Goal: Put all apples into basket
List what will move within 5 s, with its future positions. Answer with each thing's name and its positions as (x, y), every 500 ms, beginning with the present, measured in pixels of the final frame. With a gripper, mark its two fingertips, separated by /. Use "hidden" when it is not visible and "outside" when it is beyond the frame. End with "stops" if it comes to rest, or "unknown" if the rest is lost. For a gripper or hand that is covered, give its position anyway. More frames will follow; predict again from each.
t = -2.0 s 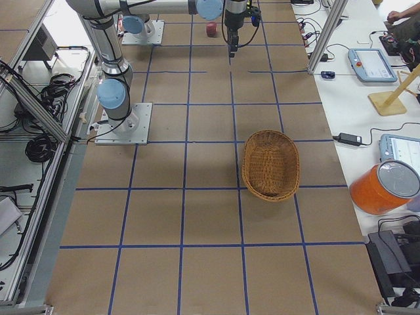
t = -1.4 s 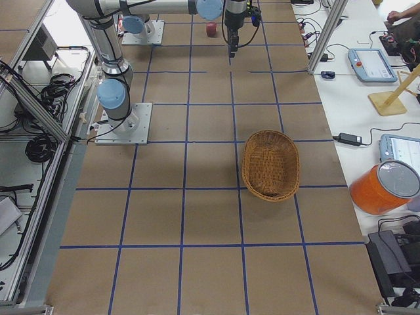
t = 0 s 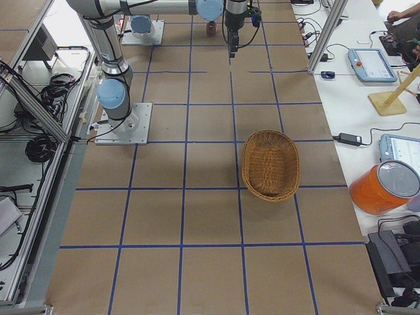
red apple: (211, 29) (213, 27) (217, 30) (225, 42) (228, 58) (229, 62) (231, 64) stops
robot's left gripper: (212, 23)/(211, 31) (214, 26)/(212, 33) (219, 23)/(220, 30) (225, 40)/(230, 45) (228, 59)/(235, 64) (229, 61)/(237, 66) (232, 41)/(239, 48) (231, 5)/(233, 14) outside/(220, 1) outside/(214, 6) (216, 5)/(213, 11)
robot's right gripper: (230, 44)/(232, 57) (230, 44)/(232, 57) (230, 44)/(232, 57) (230, 44)/(232, 57) (230, 44)/(232, 57) (230, 45)/(232, 57) (229, 46)/(231, 59) (227, 43)/(229, 57) (229, 48)/(232, 60) (228, 51)/(233, 61) (228, 57)/(235, 65)

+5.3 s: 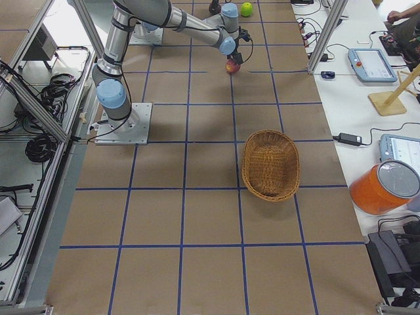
red apple: (232, 66) (232, 68) (232, 70) (231, 72) (235, 81) (245, 97) (255, 113) (260, 133) (261, 158) (259, 168) (255, 169)
dark red apple: (215, 9) (217, 7) (218, 6) hidden hidden hidden hidden hidden (232, 67) stops
robot's left gripper: (216, 7)/(213, 13) (217, 6)/(215, 12) (225, 8)/(225, 13) (228, 22)/(231, 29) (226, 31)/(230, 38) (226, 38)/(232, 44) (227, 60)/(235, 65) (227, 60)/(236, 66) (234, 33)/(241, 40) (240, 1)/(242, 9) outside/(243, 3)
robot's right gripper: (230, 59)/(238, 67) (232, 63)/(241, 70) (232, 65)/(241, 72) (233, 68)/(239, 78) (228, 68)/(231, 76) (233, 71)/(236, 79) (250, 96)/(254, 105) (263, 137)/(271, 147) (261, 159)/(270, 169) (262, 157)/(273, 171) (264, 97)/(271, 110)

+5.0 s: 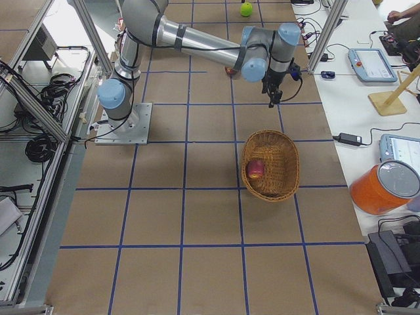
dark red apple: (232, 67) (232, 67) (231, 66) (230, 66) (230, 66) (237, 73) (252, 89) (256, 111) (257, 133) (257, 156) (257, 160)
green apple: (246, 9) hidden hidden (245, 8) (242, 5) (237, 9) (229, 24) (228, 38) (229, 51) (230, 65) (230, 68)
robot's left gripper: outside/(243, 3) (247, 2)/(245, 9) (247, 6)/(245, 13) (247, 9)/(245, 15) (245, 4)/(245, 10) (236, 3)/(237, 9) (227, 23)/(231, 29) (224, 50)/(230, 56) (227, 62)/(233, 68) (228, 58)/(236, 64) (224, 34)/(230, 41)
robot's right gripper: (264, 96)/(271, 109) (242, 52)/(251, 61) (232, 60)/(243, 67) (226, 59)/(237, 66) (225, 62)/(235, 70) (229, 63)/(238, 70) (251, 82)/(258, 92) (258, 133)/(266, 145) (258, 149)/(267, 163) (266, 140)/(278, 155) (261, 100)/(269, 114)

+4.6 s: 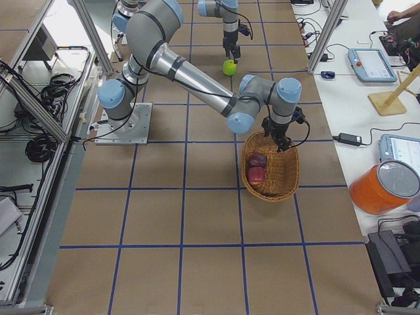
green apple: (230, 68) (230, 68) (230, 68) (230, 68) (231, 68) (232, 68) (233, 67) (235, 65) (262, 84) (269, 127) (271, 139)
robot's left gripper: (228, 55)/(235, 62) (223, 28)/(228, 35) outside/(218, 3) outside stops
robot's right gripper: (267, 135)/(279, 149) (257, 91)/(266, 104) (240, 54)/(245, 66) (230, 50)/(234, 61) (232, 55)/(236, 65) (231, 57)/(236, 67) (231, 62)/(235, 71) (238, 60)/(241, 68) (263, 78)/(269, 88) (268, 123)/(278, 135) (265, 141)/(275, 154)

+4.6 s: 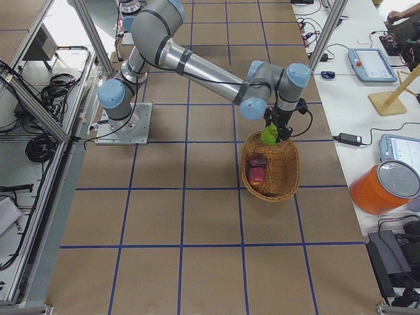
green apple: (270, 135) (271, 141) (272, 146) (273, 150) stops
robot's right gripper: (267, 130)/(277, 142) (266, 142)/(276, 155) (270, 132)/(281, 146) (260, 77)/(269, 89) (236, 46)/(243, 58) (235, 48)/(241, 60) stops

